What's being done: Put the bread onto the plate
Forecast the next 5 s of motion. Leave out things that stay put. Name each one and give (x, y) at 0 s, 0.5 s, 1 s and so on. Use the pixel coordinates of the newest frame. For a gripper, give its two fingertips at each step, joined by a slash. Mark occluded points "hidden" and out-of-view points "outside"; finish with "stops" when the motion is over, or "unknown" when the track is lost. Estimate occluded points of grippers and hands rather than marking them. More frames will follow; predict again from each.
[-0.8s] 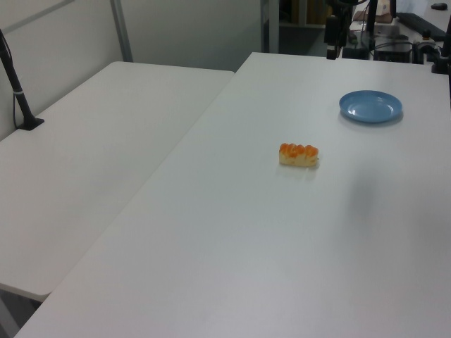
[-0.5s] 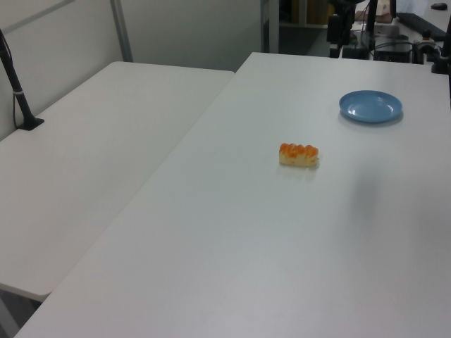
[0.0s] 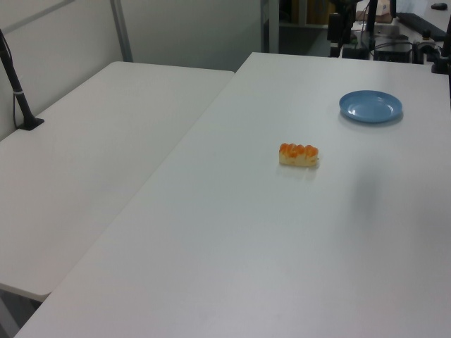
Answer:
orange-topped bread: (299, 155) (299, 155) (299, 155) (299, 155) (299, 155) (299, 155) (299, 155) (303, 145) (327, 115) (365, 96) (374, 98)
gripper: (345, 45)/(335, 57) (341, 51)/(332, 63) (329, 67)/(320, 80) (315, 104)/(307, 119) (307, 128)/(301, 145) (304, 142)/(298, 160) (299, 150)/(295, 162) (298, 147)/(296, 155) (324, 106)/(322, 112) (367, 96)/(366, 102) (372, 93)/(371, 100)

